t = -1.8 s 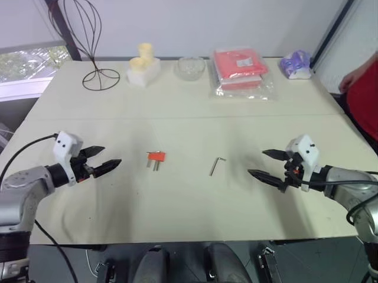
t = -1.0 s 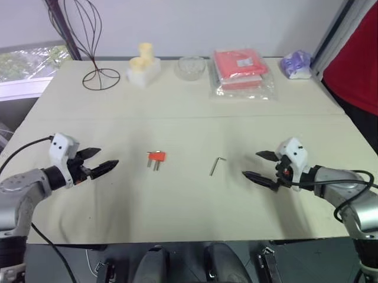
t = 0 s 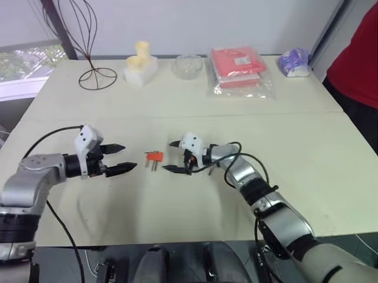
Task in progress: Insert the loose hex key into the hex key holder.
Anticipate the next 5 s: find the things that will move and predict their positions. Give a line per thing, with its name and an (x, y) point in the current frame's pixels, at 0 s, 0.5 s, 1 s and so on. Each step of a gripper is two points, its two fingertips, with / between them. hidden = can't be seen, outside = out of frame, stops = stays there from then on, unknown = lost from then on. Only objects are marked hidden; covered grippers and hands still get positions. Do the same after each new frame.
orange hex key holder: (155, 157) (163, 144) (171, 131) (177, 123) (172, 119) (172, 119) (170, 119) (167, 132) (166, 139) stops
left gripper: (126, 147)/(138, 164) (132, 141)/(144, 155) (139, 134)/(150, 146) (155, 120)/(164, 129) (167, 111)/(177, 123) (175, 115)/(181, 120) (174, 118)/(179, 121) (172, 130)/(176, 133) (171, 137)/(175, 140) stops
right gripper: (169, 144)/(162, 167) (173, 133)/(169, 152) (178, 122)/(176, 137) (181, 116)/(182, 128) (177, 112)/(179, 125) (178, 111)/(179, 123) (179, 114)/(182, 136) (207, 128)/(196, 144) (216, 149)/(201, 155) (207, 156)/(199, 160) (207, 161)/(203, 162)

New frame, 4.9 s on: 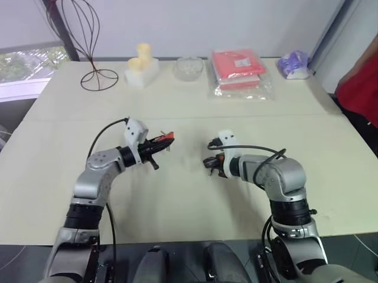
orange hex key holder: (165, 138) (167, 141) (169, 144) (169, 145) (170, 146) (171, 147) (171, 146) (175, 133) (180, 115) (183, 105) (182, 102)
silver hex key: (215, 165) (215, 165) (216, 165) (209, 163) (205, 162) (201, 162) (199, 162) (193, 119) (189, 75) (192, 75) (193, 76)
left gripper: (171, 136)/(175, 139) (172, 139)/(176, 142) (174, 142)/(178, 145) (174, 142)/(178, 145) (175, 144)/(179, 147) (176, 144)/(180, 147) (175, 144)/(179, 147) (179, 131)/(184, 134) (185, 115)/(190, 118) (188, 105)/(193, 108) (187, 101)/(192, 104)
right gripper: (207, 161)/(203, 162) (209, 163)/(205, 164) (211, 166)/(207, 167) (201, 165)/(198, 166) (202, 160)/(199, 161) (200, 159)/(197, 161) (198, 160)/(195, 162) (194, 114)/(191, 115) (191, 67)/(188, 69) (194, 67)/(191, 68) (195, 68)/(192, 69)

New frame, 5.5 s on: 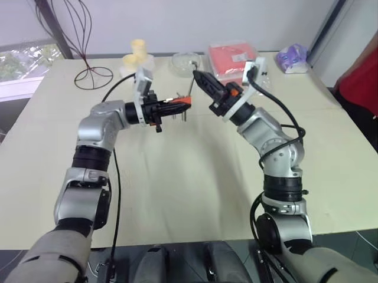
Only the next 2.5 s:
orange hex key holder: (181, 103) (181, 103) (181, 103) (181, 109) (181, 138) (185, 151)
silver hex key: (193, 78) (191, 84) (189, 90) (188, 110) (188, 139) (189, 156)
left gripper: (186, 103)/(191, 106) (185, 103)/(191, 106) (185, 102)/(191, 105) (184, 108)/(190, 111) (180, 133)/(186, 137) (174, 147)/(184, 154)
right gripper: (196, 71)/(193, 71) (193, 76)/(187, 77) (191, 81)/(180, 84) (193, 87)/(176, 92) (202, 101)/(185, 111) (207, 110)/(190, 122)

